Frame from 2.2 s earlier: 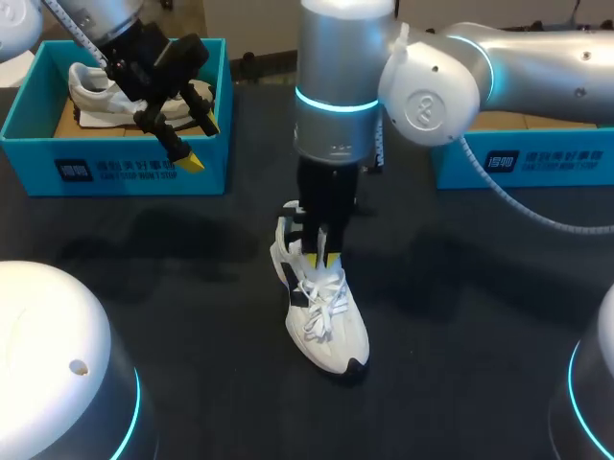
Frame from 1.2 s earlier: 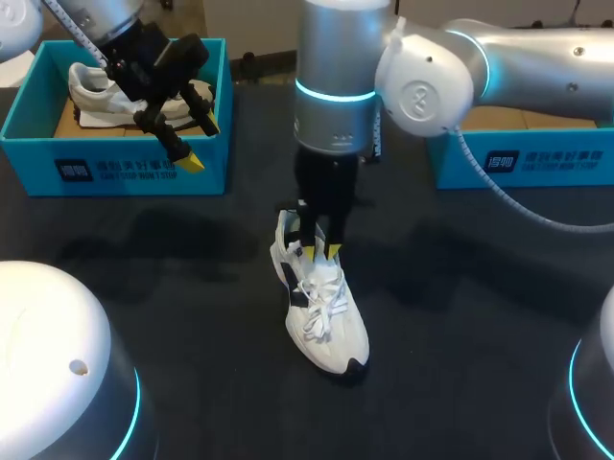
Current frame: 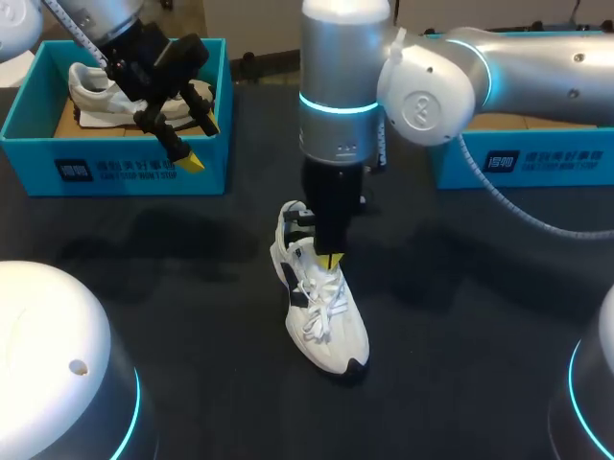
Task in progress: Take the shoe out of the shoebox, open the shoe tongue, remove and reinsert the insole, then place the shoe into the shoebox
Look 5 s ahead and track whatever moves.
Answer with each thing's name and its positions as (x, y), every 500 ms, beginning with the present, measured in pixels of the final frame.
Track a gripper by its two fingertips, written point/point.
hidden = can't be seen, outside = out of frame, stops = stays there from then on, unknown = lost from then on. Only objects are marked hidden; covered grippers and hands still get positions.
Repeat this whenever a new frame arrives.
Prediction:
robot's right gripper: (328, 268)/(328, 268) (321, 260)/(321, 260) (327, 233)/(327, 233) (323, 229)/(323, 229) (330, 215)/(330, 215) (321, 200)/(321, 200) (308, 208)/(308, 192) (309, 222)/(305, 183) (300, 227)/(294, 189) (303, 234)/(295, 198) (300, 239)/(294, 213)

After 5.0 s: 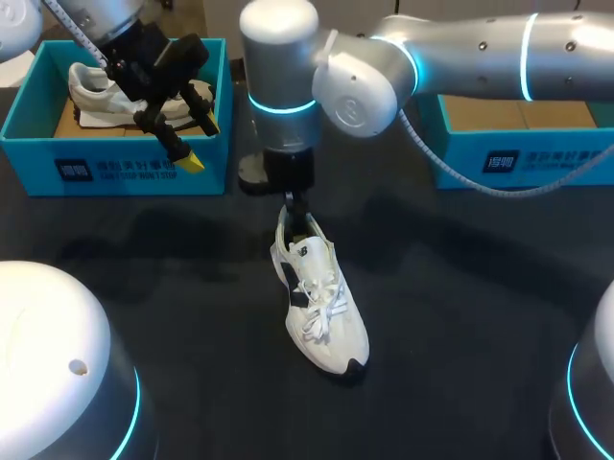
white sneaker with black patches: (319, 291) (329, 285) (348, 249) (389, 185) (407, 155) (441, 142) (529, 120) (562, 110) (594, 100) (612, 85) (611, 85)
robot's right gripper: (300, 239)/(294, 213) (300, 230)/(299, 224) (324, 192)/(323, 185) (380, 122)/(378, 116) (379, 105)/(378, 99) (416, 91)/(414, 85) (502, 64)/(501, 58) (516, 61)/(515, 55) (564, 46)/(564, 40) outside outside

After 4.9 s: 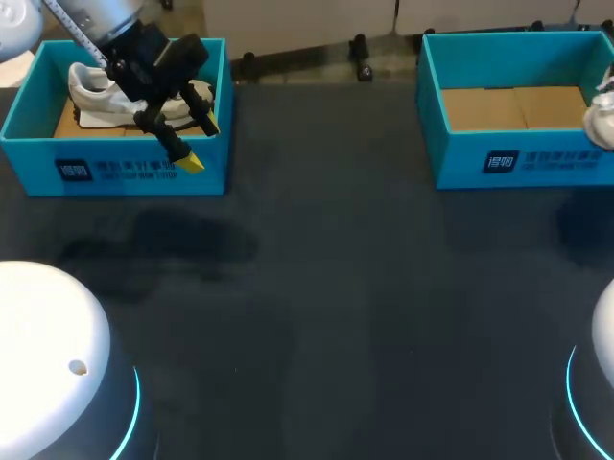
white sneaker with black patches: (612, 86) (597, 79) (583, 72) (564, 53) (554, 44) (548, 56) (546, 73) (543, 88) (541, 100) (539, 108) (537, 116)
robot's right gripper: outside outside outside outside outside outside outside outside outside outside (609, 125)/outside

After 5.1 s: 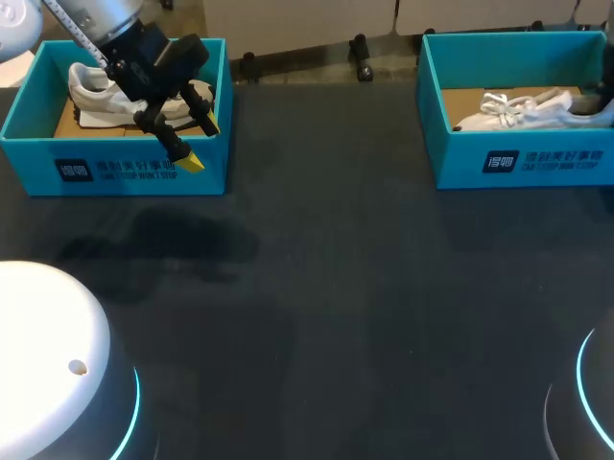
robot's left gripper: (213, 136)/(199, 168) (213, 136)/(199, 168) (213, 136)/(199, 168) (213, 136)/(199, 168) (213, 136)/(199, 168) (213, 136)/(199, 168) (213, 136)/(199, 168) (204, 118)/(193, 151) (182, 86)/(174, 122) (143, 54)/(158, 86) (130, 52)/(138, 86)
robot's right gripper: (607, 127)/outside (601, 138)/(609, 138) (594, 139)/(612, 139) (592, 122)/outside (584, 104)/outside (565, 89)/outside (556, 90)/(609, 89) stops

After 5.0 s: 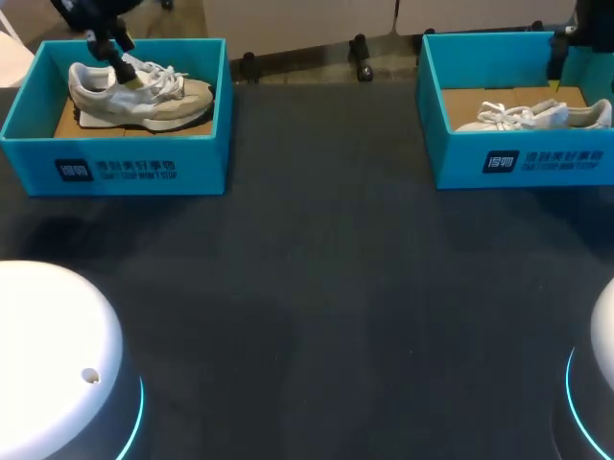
robot's left gripper: (130, 52)/(138, 86) (123, 50)/(106, 88) (129, 55)/(91, 84) (100, 48)/(55, 71) (74, 43)/(24, 55) (72, 55)/(22, 59) (74, 56)/(24, 57) (64, 50)/(17, 48) (68, 51)/(26, 46) (83, 57)/(44, 52) (86, 65)/(62, 62)

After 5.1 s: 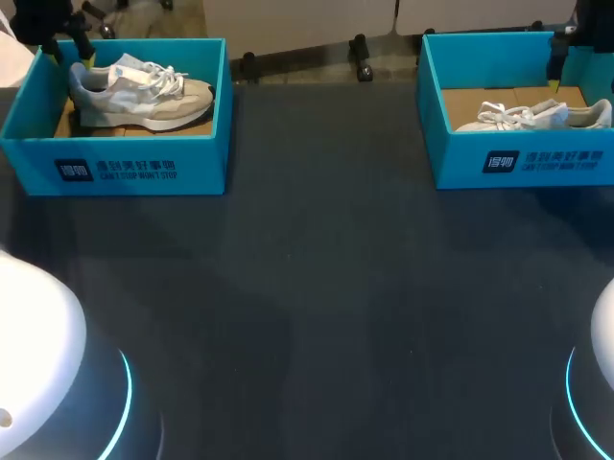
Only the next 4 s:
white and beige sneaker: (139, 97) (139, 97) (139, 97) (137, 96) (131, 95) (123, 84) (120, 56) (114, 29) (106, 13)
robot's left gripper: (88, 68)/(63, 64) (88, 73)/(65, 71) (84, 81)/(61, 78) (83, 90)/(65, 88) (76, 93)/(70, 92) (66, 80)/(61, 79) (58, 56)/(52, 55) (46, 25)/(40, 25) (37, 13)/(31, 13)

